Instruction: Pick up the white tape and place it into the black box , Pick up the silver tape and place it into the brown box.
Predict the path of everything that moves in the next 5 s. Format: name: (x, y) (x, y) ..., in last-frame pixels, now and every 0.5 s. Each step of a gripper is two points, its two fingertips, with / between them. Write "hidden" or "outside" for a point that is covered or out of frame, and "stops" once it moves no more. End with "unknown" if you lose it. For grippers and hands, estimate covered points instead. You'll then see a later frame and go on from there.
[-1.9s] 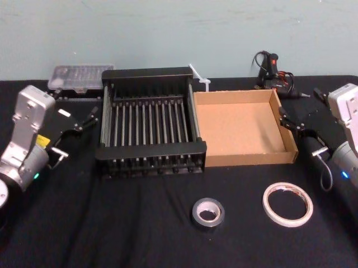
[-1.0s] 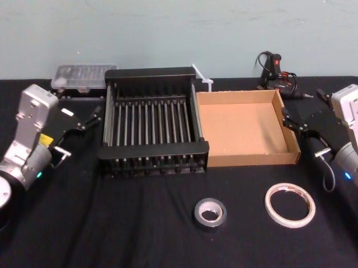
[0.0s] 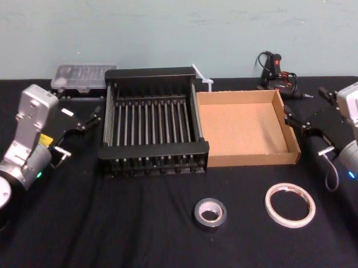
robot's right gripper: (286, 106)/(319, 90) (298, 119)/(332, 103) (302, 148)/(336, 131) (297, 176)/(328, 158) (290, 189)/(319, 172) (286, 192)/(314, 176) (283, 194)/(311, 179) stops

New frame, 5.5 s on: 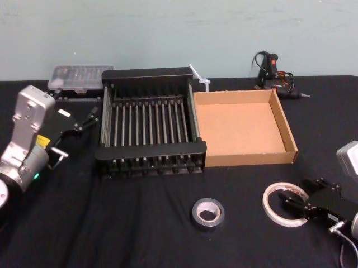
white tape roll: (288, 205) (288, 206) (288, 205) (283, 195) (277, 181) (271, 166) (255, 147) (232, 126) (207, 121) (186, 111) (177, 107)
robot's right gripper: (285, 194)/(308, 181) (292, 190)/(302, 185) (297, 189)/(300, 187) (296, 189)/(299, 187) (291, 181)/(295, 180) (283, 154)/(286, 152) (270, 131)/(274, 129) (244, 110)/(247, 108) (216, 103)/(219, 101) (197, 94)/(200, 91) (186, 90)/(189, 87)

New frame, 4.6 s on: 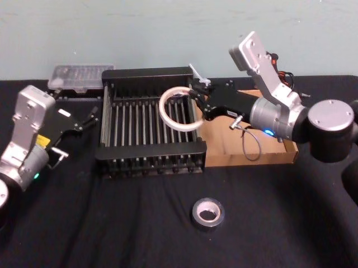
white tape roll: (182, 109) (175, 107) (176, 111) (181, 127) (181, 127) (181, 127) stops
robot's right gripper: (194, 92)/(197, 89) (186, 90)/(188, 88) (185, 90)/(188, 87) (180, 93)/(191, 83) (175, 98)/(196, 79) (179, 96)/(202, 74) (203, 100)/(228, 77) (222, 134)/(246, 110) (216, 176)/(237, 150) (210, 193)/(229, 167) (209, 204)/(228, 178)

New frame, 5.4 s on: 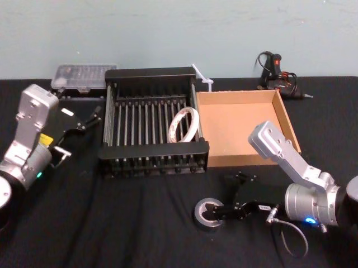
silver tape roll: (210, 214) (210, 214) (209, 214) (209, 214) (209, 212) (211, 209) (210, 209) (217, 195) (229, 170) (240, 145) (244, 130)
robot's right gripper: (206, 205)/(225, 180) (206, 207)/(224, 182) (205, 209)/(223, 185) (205, 209)/(223, 185) (207, 206)/(220, 188) (212, 199)/(217, 193) (213, 199)/(217, 194) (216, 194)/(219, 189) (233, 162)/(237, 158) (247, 136)/(252, 133) (250, 122)/(255, 119)

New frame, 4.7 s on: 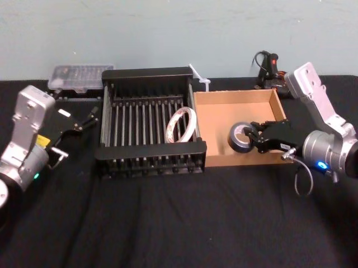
silver tape roll: (243, 137) (245, 126) (247, 122) (248, 124) (246, 133) stops
robot's right gripper: (249, 130)/(254, 127) (251, 119)/(255, 116) (253, 115)/(258, 112) (253, 115)/(258, 113) (247, 117)/(260, 111) (242, 120)/(266, 108) (241, 120)/(267, 108) (255, 101)/(285, 87) (269, 106)/(303, 93) (274, 110)/(308, 97) (274, 110)/(308, 97)

